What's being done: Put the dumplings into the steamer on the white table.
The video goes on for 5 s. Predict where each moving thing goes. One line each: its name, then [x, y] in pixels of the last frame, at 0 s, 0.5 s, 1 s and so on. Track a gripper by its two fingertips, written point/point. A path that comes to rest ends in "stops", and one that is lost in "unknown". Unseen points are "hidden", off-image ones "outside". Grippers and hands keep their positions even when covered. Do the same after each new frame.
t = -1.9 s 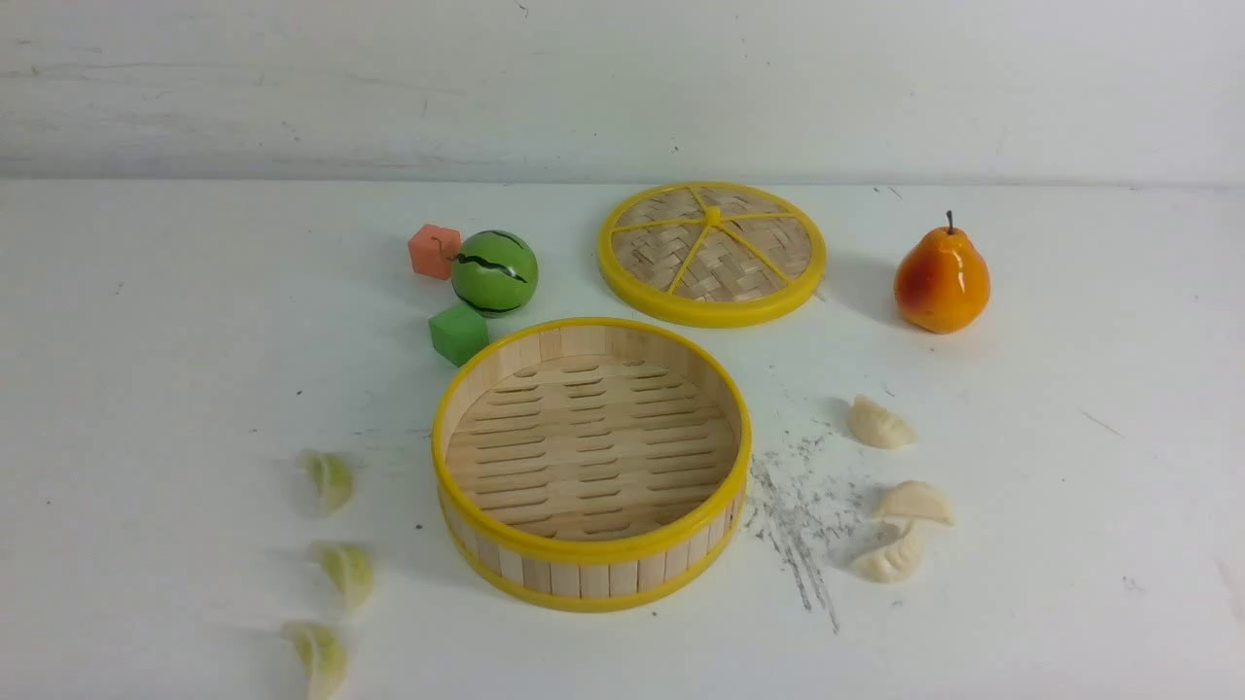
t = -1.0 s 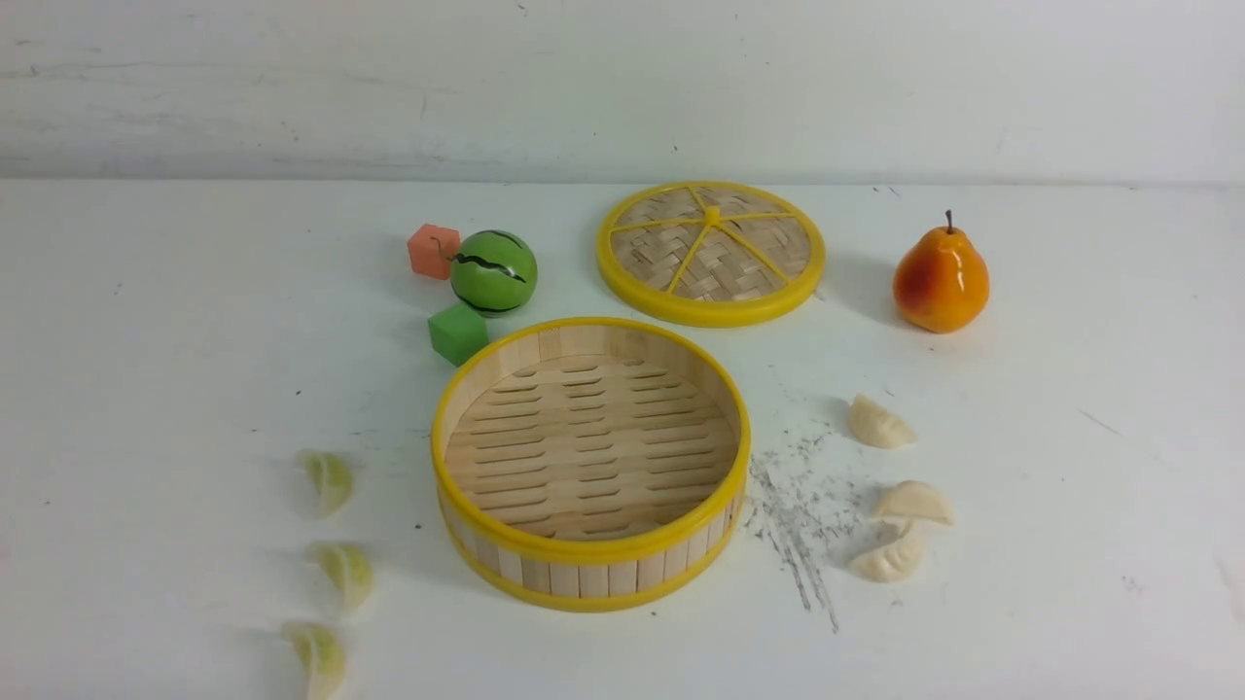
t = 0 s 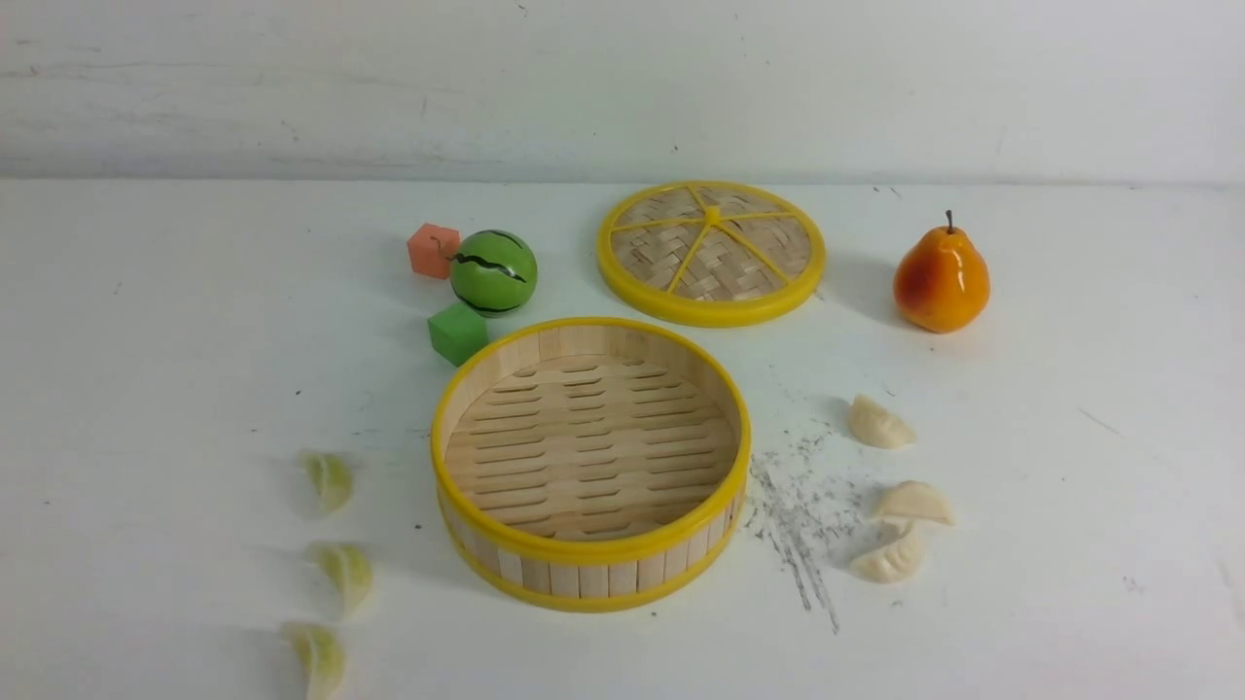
green dumpling: [327, 480] [327, 480] [327, 480] [327, 480] [323, 481] [315, 483] [401, 447] [537, 400] [549, 406] stops
robot's left gripper: outside outside [7, 391]/[7, 391] [281, 497]/[281, 497] [315, 465]/[324, 463] [314, 482]/[360, 471] [361, 265]/[393, 257] [543, 394]/[571, 388] [533, 409]/[587, 394] [366, 301]/[437, 302] [342, 529]/[402, 510]
robot's right gripper: outside outside outside [1184, 631]/[1185, 631] [1123, 625]/[1124, 625] [1120, 625]/[1123, 625] [1116, 623]/[1120, 622] [1111, 629]/[1118, 628] stops

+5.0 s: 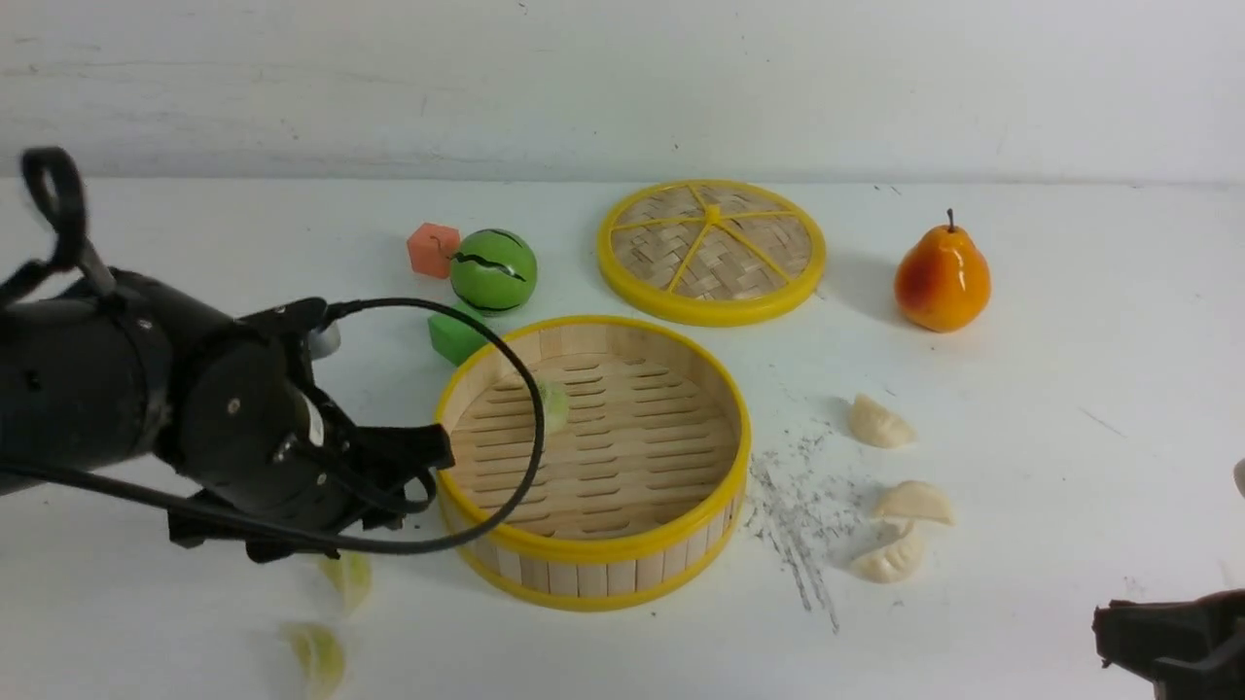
green dumpling: [344, 574] [333, 558] [360, 387] hidden [607, 410] stops
green dumpling: [317, 657] [317, 657] [317, 657] [317, 657] [317, 657] [317, 657] [319, 658] [323, 660] [329, 652] [390, 520] [597, 394]
robot's left gripper: [342, 529]/[402, 510] [325, 568]/[379, 551] [361, 373]/[396, 367] [615, 359]/[646, 356] [600, 403]/[644, 392] [486, 165]/[562, 154] [297, 513]/[378, 496] [302, 631]/[375, 606] [322, 641]/[360, 629] [369, 451]/[402, 444] [625, 364]/[654, 360]

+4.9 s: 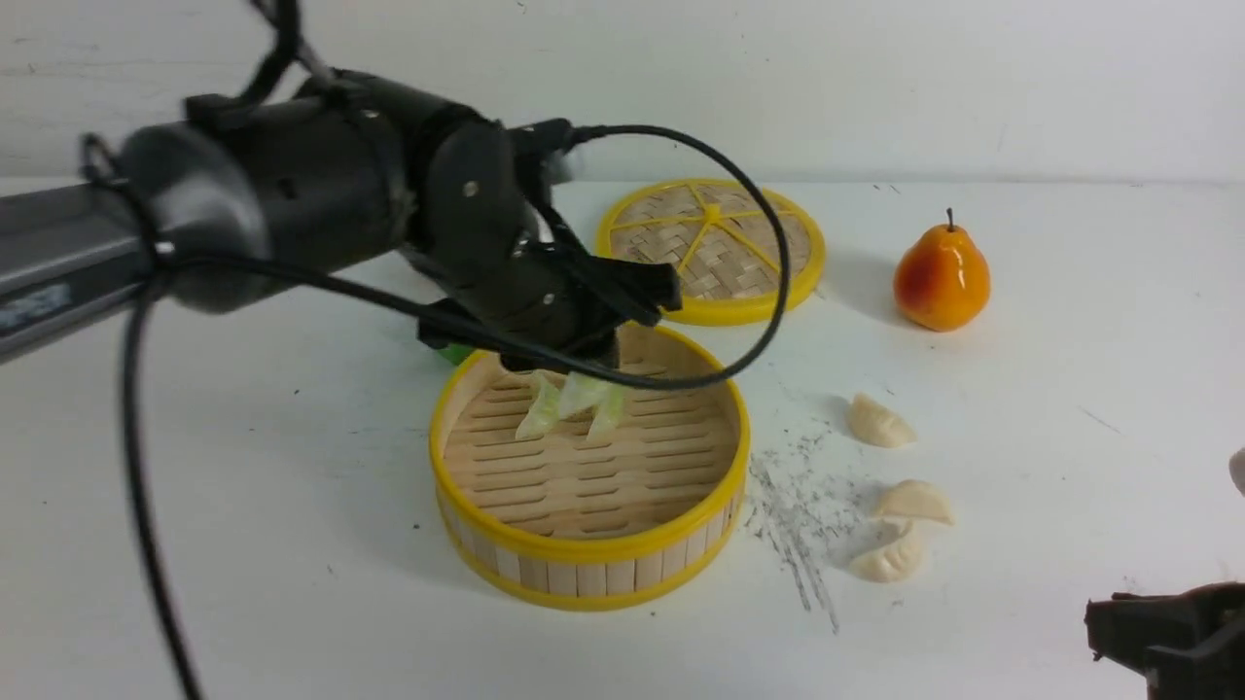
green dumpling: [580, 391] [665, 406] [667, 405] [669, 404] [669, 404] [669, 404] [669, 404] hidden hidden hidden hidden
robot's left gripper: [593, 355]/[623, 350] [677, 385]/[703, 379] [663, 383]/[719, 372] outside [60, 225]/[60, 225] [36, 596]/[36, 596] [36, 571]/[36, 571] [35, 571]/[35, 571] [39, 566]/[39, 566] [24, 565]/[24, 565] [23, 564]/[24, 565]
robot's right gripper: [1095, 623]/[1119, 620] [1088, 631]/[1113, 628] [1086, 638]/[1111, 635] [1085, 638]/[1110, 635] [1031, 586]/[1077, 573] [897, 436]/[939, 412] [850, 428]/[886, 408] [852, 392]/[871, 384] [547, 409]/[570, 401] [499, 483]/[522, 474] [490, 439]/[559, 419]

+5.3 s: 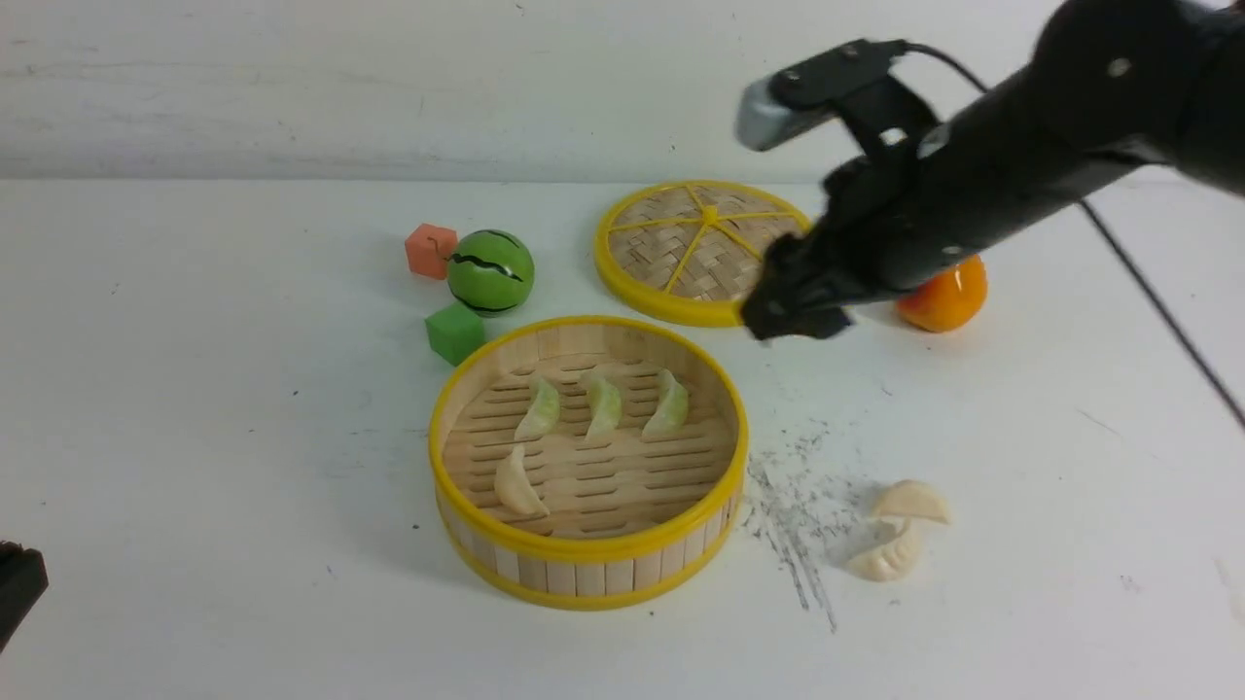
white dumpling: [912, 504] [912, 504] [906, 508] [890, 475] [860, 383] [595, 478] [597, 488] stops
robot's right gripper: [741, 322]/[798, 286] [906, 502]/[946, 469] [889, 519]/[916, 490] [893, 511]/[913, 496] [854, 384]/[876, 376] [582, 461]/[604, 450] [581, 478]/[604, 467] [624, 377]/[670, 346] [881, 500]/[908, 456] [873, 564]/[889, 516] [877, 548]/[893, 502]

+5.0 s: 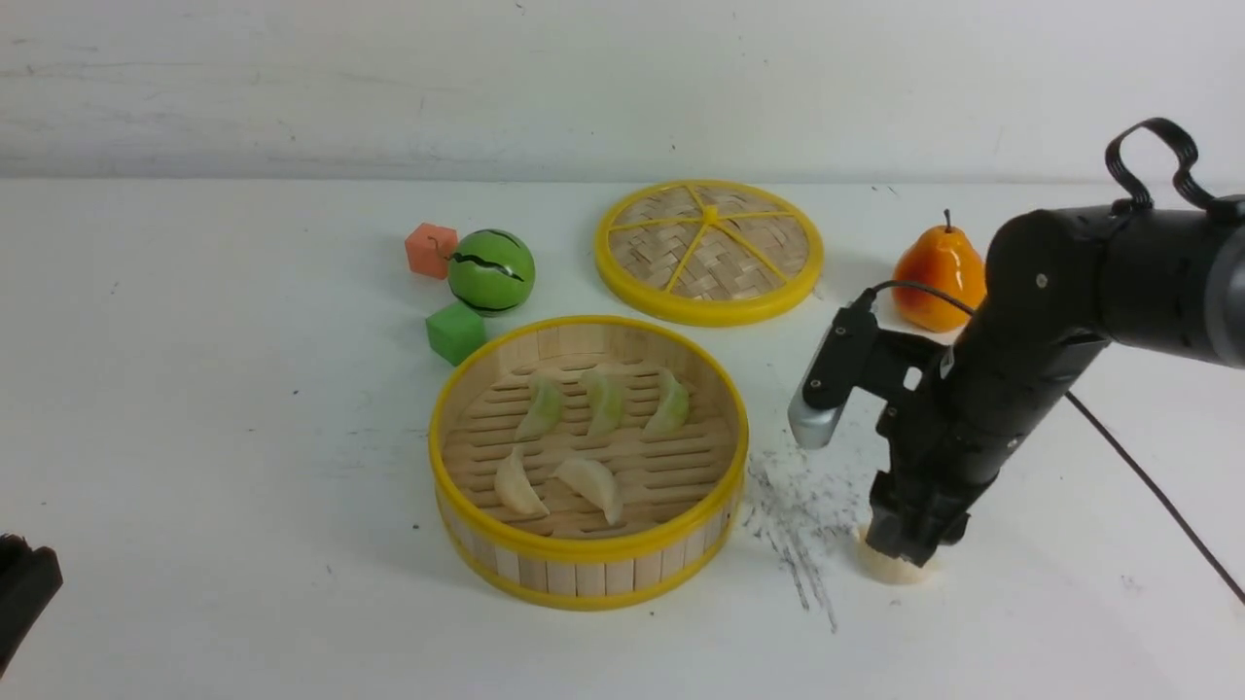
white dumpling: [895, 560] [893, 525] [756, 432] [659, 398] [649, 422] [638, 447] [634, 457] stops
robot's right gripper: [877, 548]/[893, 502] [877, 575]/[889, 556] [745, 383]/[765, 373] [619, 461]/[638, 453] [628, 465]/[671, 443] [982, 153]/[983, 152] outside outside outside outside outside

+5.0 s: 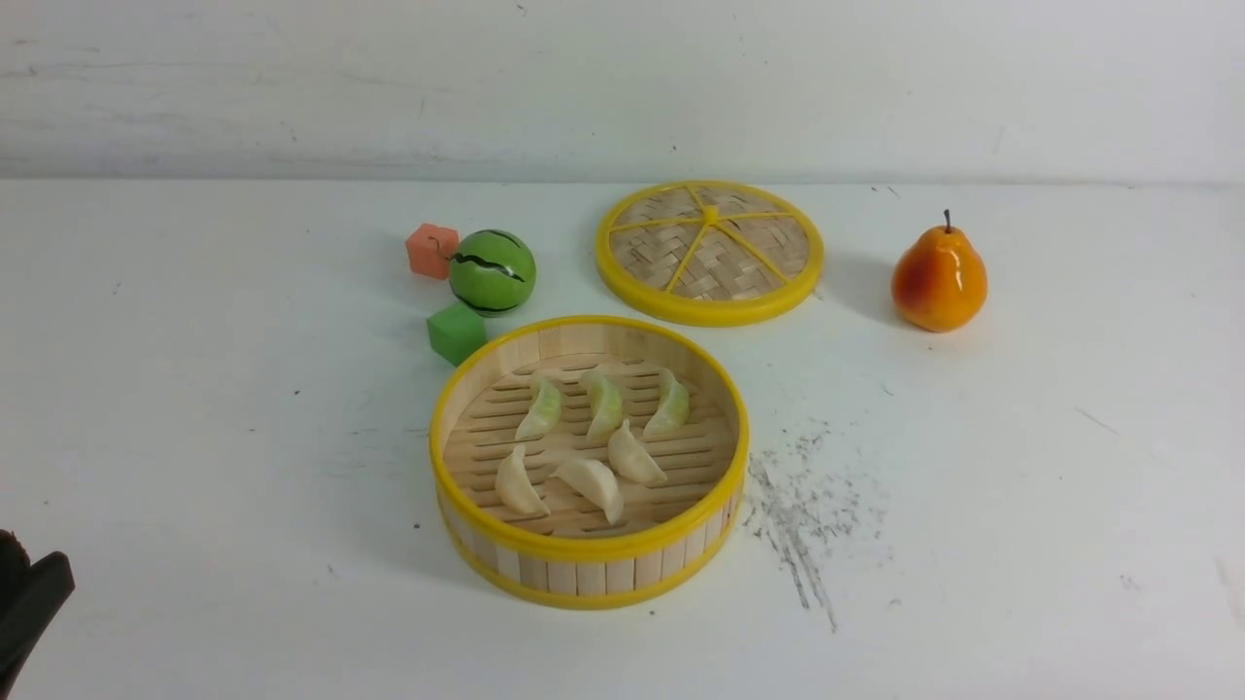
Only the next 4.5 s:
robot's left gripper: [10, 550]/[55, 570] [10, 549]/[56, 570] outside outside outside outside stops

